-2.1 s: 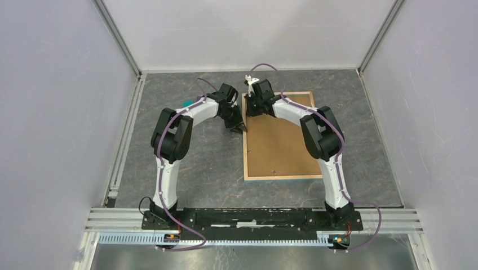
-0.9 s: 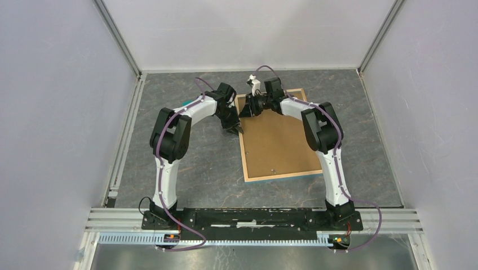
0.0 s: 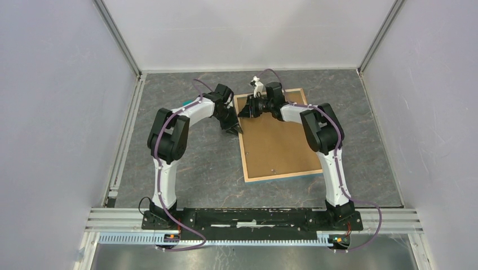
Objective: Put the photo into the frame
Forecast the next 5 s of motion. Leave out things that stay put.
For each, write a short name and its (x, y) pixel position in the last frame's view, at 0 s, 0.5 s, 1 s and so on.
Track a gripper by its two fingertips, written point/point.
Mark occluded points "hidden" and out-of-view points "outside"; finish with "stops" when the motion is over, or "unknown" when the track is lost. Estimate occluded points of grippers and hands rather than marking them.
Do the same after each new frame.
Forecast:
wooden picture frame: (276, 134) (278, 135) (278, 135) (279, 134) (285, 131) (291, 127) (293, 126) (292, 126) (292, 127) (298, 131) (301, 132)
robot's left gripper: (240, 134)/(242, 133) (239, 136)/(242, 135) (236, 130)/(248, 126) (252, 119)/(266, 117) (252, 120)/(266, 118) (245, 127)/(257, 121) (236, 141)/(247, 131) (239, 146)/(249, 139) (237, 142)/(243, 139) (242, 134)/(247, 133) (246, 132)/(251, 132)
robot's right gripper: (239, 116)/(240, 116) (243, 108)/(248, 107) (296, 121)/(315, 116) (310, 142)/(322, 143) (319, 143)/(319, 143) (314, 154)/(316, 158) (303, 155)/(319, 161) (306, 165)/(309, 166) (299, 167)/(302, 168) (273, 162)/(291, 156) (261, 146)/(268, 146)

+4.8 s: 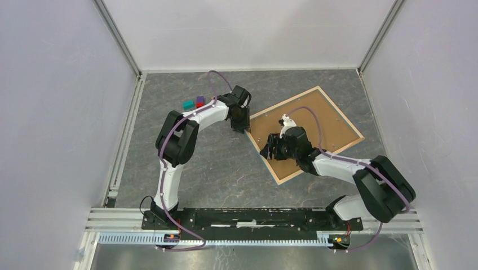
wooden picture frame: (301, 132) (301, 132) (301, 133) (299, 137) (298, 142) (297, 145) (297, 145) (297, 145) (297, 146) (297, 150) (297, 150)
robot's right gripper: (261, 152)/(272, 151) (258, 143)/(264, 144) (256, 138)/(261, 138) (251, 137)/(257, 137) (245, 140)/(249, 138) (244, 141)/(249, 138) (246, 143)/(255, 133) (243, 144)/(250, 137) (245, 142)/(249, 138) (244, 145)/(248, 140) (267, 133)/(282, 122)

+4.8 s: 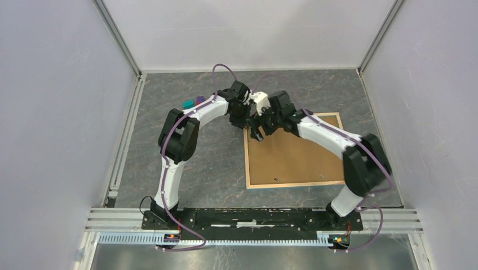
wooden picture frame: (297, 150) (297, 150) (297, 150) (297, 149) (290, 142) (290, 136) (291, 135) (291, 136) (291, 136) (287, 136) (280, 136)
robot's left gripper: (244, 128)/(249, 129) (239, 124)/(255, 123) (262, 202)/(279, 202) (265, 193)/(279, 188) (253, 175)/(267, 169) (246, 150)/(260, 144) (243, 138)/(257, 137) (241, 137)/(259, 137) (239, 145)/(257, 146) (239, 144)/(256, 144) (232, 127)/(251, 127)
robot's right gripper: (252, 136)/(264, 125) (299, 154)/(319, 145) (330, 145)/(352, 148) (338, 145)/(353, 151) (331, 153)/(339, 158) (328, 164)/(330, 166) (313, 170)/(319, 173) (310, 117)/(328, 119) (312, 111)/(324, 109) (317, 117)/(320, 117) (319, 142)/(319, 142)

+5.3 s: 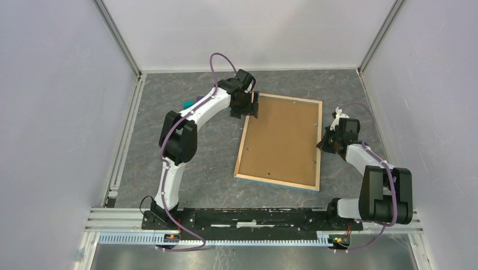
robot's left gripper: (241, 118)/(257, 117) (243, 118)/(255, 118) (243, 117)/(254, 117) (245, 115)/(255, 115) (244, 114)/(250, 113) (244, 115)/(248, 113) (242, 116)/(247, 113) (239, 117)/(248, 114) (242, 120)/(248, 118) stops

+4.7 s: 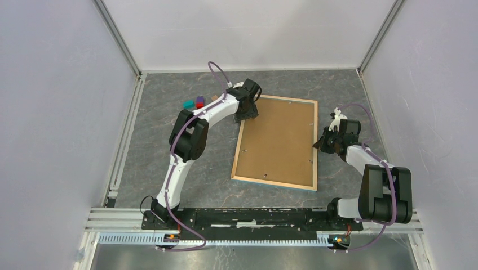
robot's left gripper: (242, 122)/(254, 118) (241, 122)/(250, 117) (239, 120)/(248, 115) (240, 119)/(247, 115) (241, 119)/(246, 115) (233, 122)/(249, 116) (235, 147)/(252, 142) (247, 121)/(263, 116) (237, 149)/(254, 147) (232, 153)/(249, 154) (230, 155)/(243, 157)
robot's right gripper: (315, 145)/(315, 145) (315, 145)/(315, 145) (315, 145)/(315, 145) (315, 145)/(315, 145) (315, 145)/(315, 145) (311, 146)/(315, 147) (302, 157)/(313, 159) (292, 169)/(304, 169) (305, 161)/(316, 163) (311, 160)/(316, 161) (312, 159)/(315, 159)

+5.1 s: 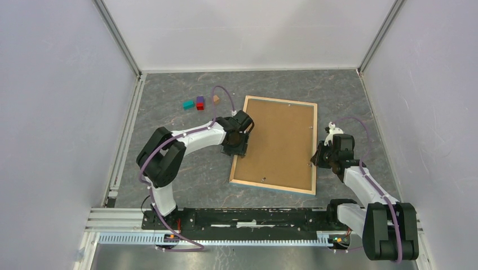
robot's left gripper: (231, 154)/(242, 156) (234, 152)/(243, 154) (233, 150)/(239, 150) (233, 152)/(238, 150) (228, 154)/(239, 149) (228, 157)/(241, 151) (230, 158)/(242, 153) (232, 155)/(238, 153) (232, 156)/(238, 153) (236, 148)/(243, 146) (225, 132)/(244, 131)
robot's right gripper: (312, 159)/(314, 159) (312, 159)/(314, 159) (311, 158)/(313, 158) (311, 158)/(313, 158) (311, 158)/(313, 158) (311, 158)/(313, 158) (310, 157)/(312, 158) (310, 157)/(312, 158) (310, 157)/(312, 158) (312, 157)/(314, 157) (300, 162)/(313, 164)

